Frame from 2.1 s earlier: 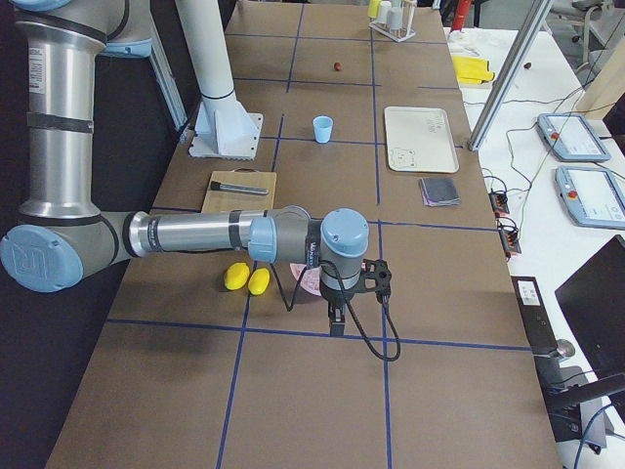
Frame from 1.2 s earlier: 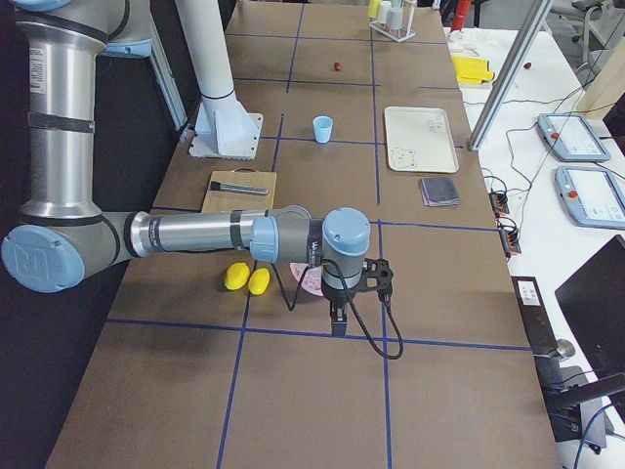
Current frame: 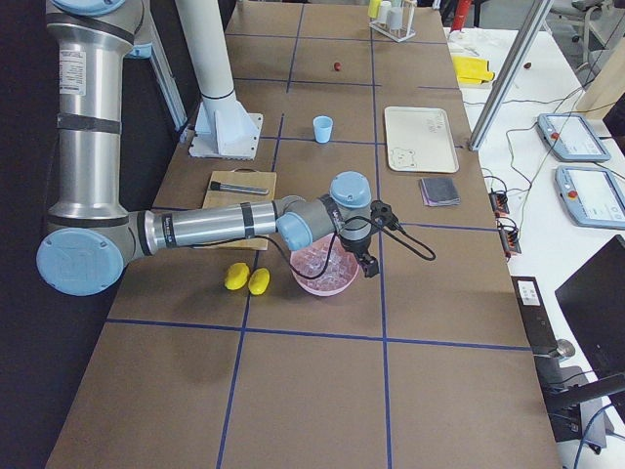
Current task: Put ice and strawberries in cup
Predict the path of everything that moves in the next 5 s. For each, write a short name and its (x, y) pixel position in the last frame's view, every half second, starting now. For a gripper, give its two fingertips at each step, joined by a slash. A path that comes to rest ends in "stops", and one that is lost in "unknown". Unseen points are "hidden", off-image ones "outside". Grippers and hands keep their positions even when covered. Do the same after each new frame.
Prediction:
clear ice cube: (347, 262) (347, 262) (347, 262) (347, 260) (347, 254) (348, 248) (346, 222) (343, 175) (338, 136) (327, 120) (322, 115)
left gripper: (370, 277)/(376, 272) (359, 263)/(365, 258) (353, 263)/(358, 258) (347, 263)/(353, 258) (346, 256)/(352, 252) (345, 250)/(351, 246) (344, 224)/(349, 221) (341, 177)/(345, 174) (337, 138)/(339, 135) (325, 121)/(328, 119) (320, 116)/(324, 114)

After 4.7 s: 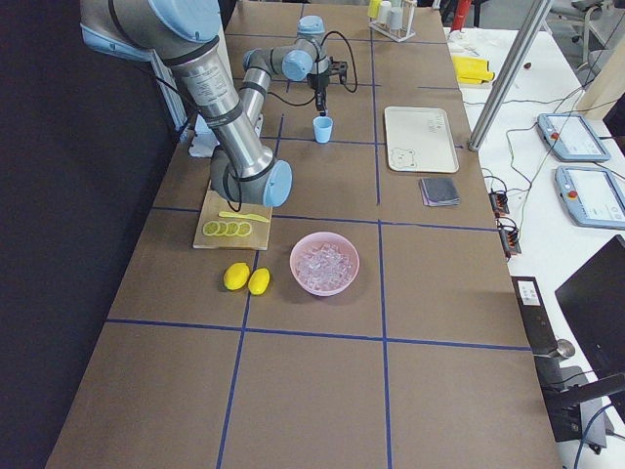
left gripper: (320, 114)/(324, 112) (320, 117)/(324, 115) (320, 120)/(324, 117) (322, 123)/(325, 119) (327, 143)/(330, 139) (331, 163)/(334, 159) (336, 184)/(339, 179) (335, 220)/(337, 215) (333, 257)/(334, 252) (331, 267)/(332, 261) (330, 276)/(330, 270)

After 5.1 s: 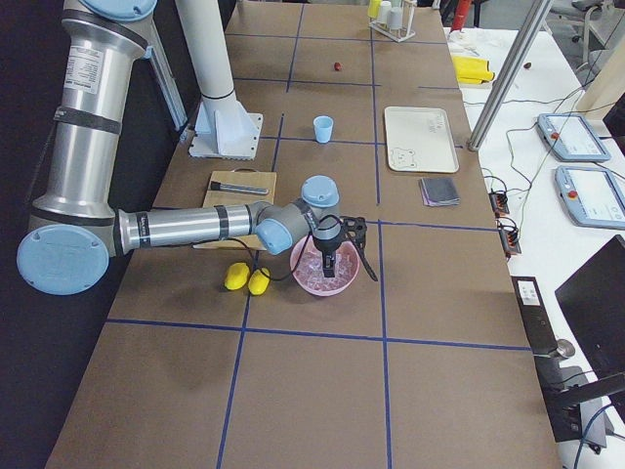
clear ice cube: (323, 278) (323, 278) (323, 278) (323, 277) (323, 276) (336, 260) (344, 211) (348, 156) (333, 135) (319, 116) hidden
left gripper: (329, 278)/(329, 272) (326, 279)/(326, 273) (324, 281)/(324, 275) (322, 280)/(323, 275) (322, 279)/(323, 274) (335, 263)/(337, 258) (343, 214)/(345, 209) (347, 158)/(349, 154) (331, 136)/(334, 133) (317, 118)/(321, 115) (317, 120)/(321, 117)

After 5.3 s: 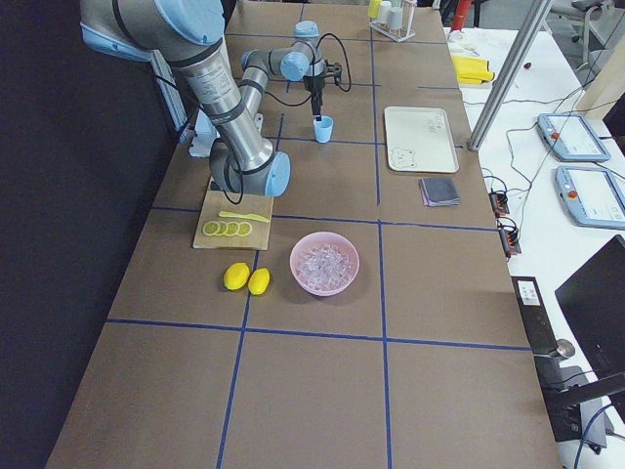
clear ice cube: (312, 268) (312, 268) (312, 268) (312, 268) (312, 268) (312, 268) (312, 268) (312, 268) (312, 268) (314, 262) (329, 234)
left gripper: (317, 121)/(320, 117) (333, 131)/(336, 126) (343, 159)/(346, 154) (343, 210)/(349, 205) (336, 235)/(341, 229) (329, 258)/(333, 252) (321, 271)/(325, 265) (315, 274)/(318, 268) (311, 271)/(316, 267) (311, 264)/(317, 261) (326, 236)/(332, 233)

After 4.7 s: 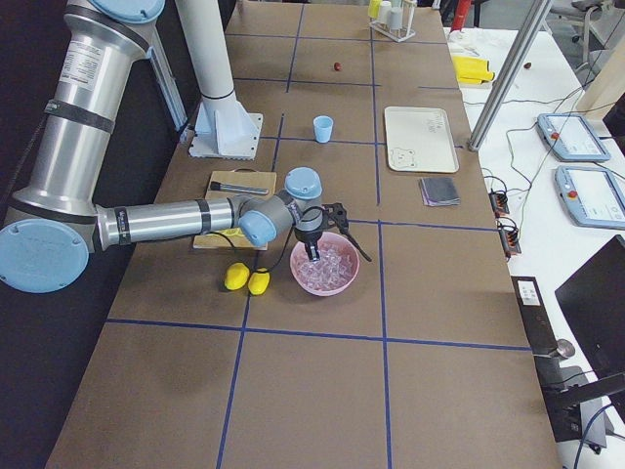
clear ice cube: (314, 259) (338, 218) (342, 177) (333, 136) (325, 112) (320, 112) hidden hidden hidden hidden hidden
left gripper: (311, 261)/(317, 258) (336, 220)/(341, 217) (340, 179)/(345, 176) (331, 138)/(336, 135) (323, 114)/(327, 111) (319, 115)/(322, 112) (319, 117)/(322, 113) (331, 127)/(335, 123) (363, 151)/(368, 146) (373, 198)/(380, 193) (356, 274)/(364, 269)

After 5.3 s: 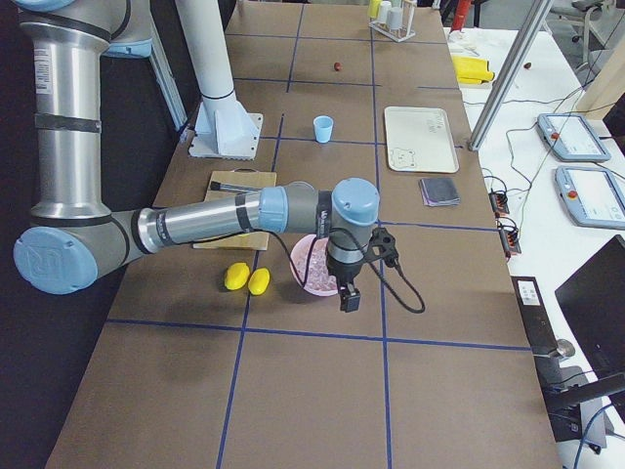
left gripper: (348, 313)/(355, 308) (334, 326)/(339, 321) (321, 340)/(322, 334) stops

